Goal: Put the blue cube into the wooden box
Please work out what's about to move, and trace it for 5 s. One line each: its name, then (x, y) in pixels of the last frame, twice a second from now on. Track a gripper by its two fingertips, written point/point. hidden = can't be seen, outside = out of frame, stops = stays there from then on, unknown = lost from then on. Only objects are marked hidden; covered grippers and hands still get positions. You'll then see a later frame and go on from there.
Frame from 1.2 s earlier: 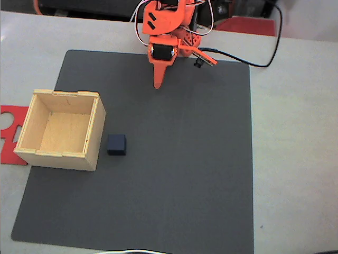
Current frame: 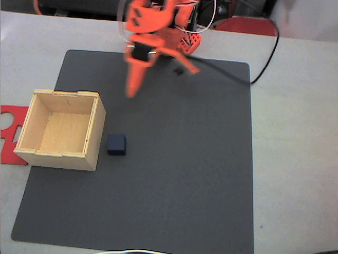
dark blue cube: (117, 144) (117, 144) (117, 144) (117, 144) (117, 144) (117, 144) (117, 144) (117, 142) (126, 146) (72, 129) (46, 112)
gripper: (138, 93)/(136, 97) (123, 96)/(119, 109) (132, 83)/(129, 99) (127, 83)/(121, 100) (121, 98)/(115, 115) (113, 122)/(109, 141) (120, 131)/(118, 152) (119, 138)/(117, 149) (127, 143)/(126, 153) (73, 130)/(69, 140) (44, 107)/(36, 115)

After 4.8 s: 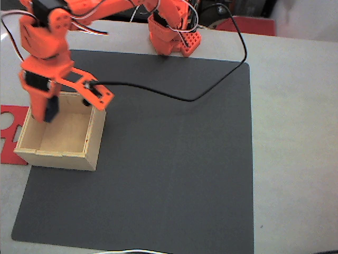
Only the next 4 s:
dark blue cube: (48, 110) (45, 117) (49, 126) (55, 135) (59, 141) stops
wooden box: (61, 130) (61, 130) (64, 131) (67, 132) stops
gripper: (50, 110)/(42, 119) (45, 114)/(37, 123) (59, 131)/(53, 139) (64, 134)/(56, 147) (58, 120)/(57, 121) outside outside (146, 59)/(146, 59) (155, 86)/(155, 86)

